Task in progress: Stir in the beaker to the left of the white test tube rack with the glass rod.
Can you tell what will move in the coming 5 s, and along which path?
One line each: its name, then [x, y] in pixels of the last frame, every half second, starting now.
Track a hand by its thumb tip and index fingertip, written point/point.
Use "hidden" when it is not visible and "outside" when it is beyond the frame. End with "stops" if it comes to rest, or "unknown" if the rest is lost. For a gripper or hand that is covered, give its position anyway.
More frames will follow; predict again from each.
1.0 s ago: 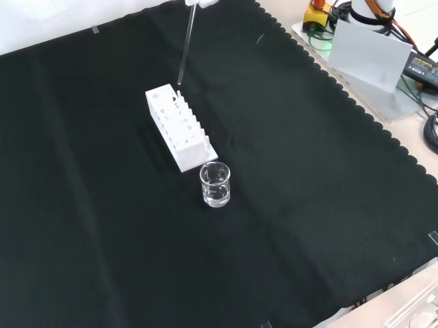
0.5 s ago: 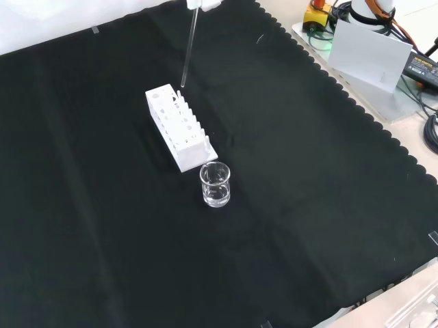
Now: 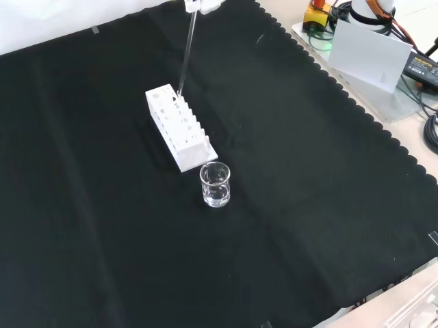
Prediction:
glass rod: [187, 50] [194, 62] [213, 95] [216, 110] [216, 121] [215, 130] [211, 132] [208, 135] [211, 143] [216, 156] [214, 160]
five-fingered robot hand: [192, 7]/[191, 0] [199, 16]/[198, 5] [220, 50]/[216, 39] [223, 67]/[219, 57] [221, 79]/[217, 70] [219, 90]/[215, 81] [213, 93]/[209, 85] [209, 97]/[206, 89] [215, 108]/[212, 100] [218, 128]/[214, 121] [214, 133]/[211, 126]

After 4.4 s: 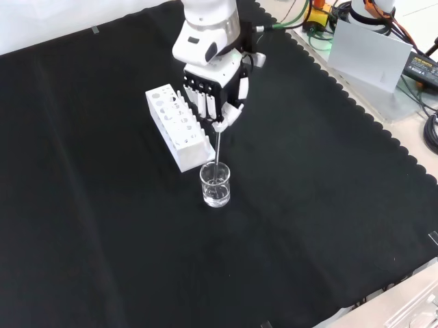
glass rod: [217, 155] [214, 160] [212, 164] [209, 165] [212, 157] [225, 158] [222, 166] [211, 166] [210, 157] [210, 147] [212, 143]
five-fingered robot hand: [218, 126]/[215, 120] [215, 132]/[212, 125] [212, 138]/[209, 130] [209, 140]/[206, 133] [213, 131]/[210, 124] [231, 130]/[226, 123] [226, 138]/[222, 131] [211, 139]/[208, 132] [211, 127]/[208, 119] [210, 115]/[207, 107] [213, 108]/[210, 100]

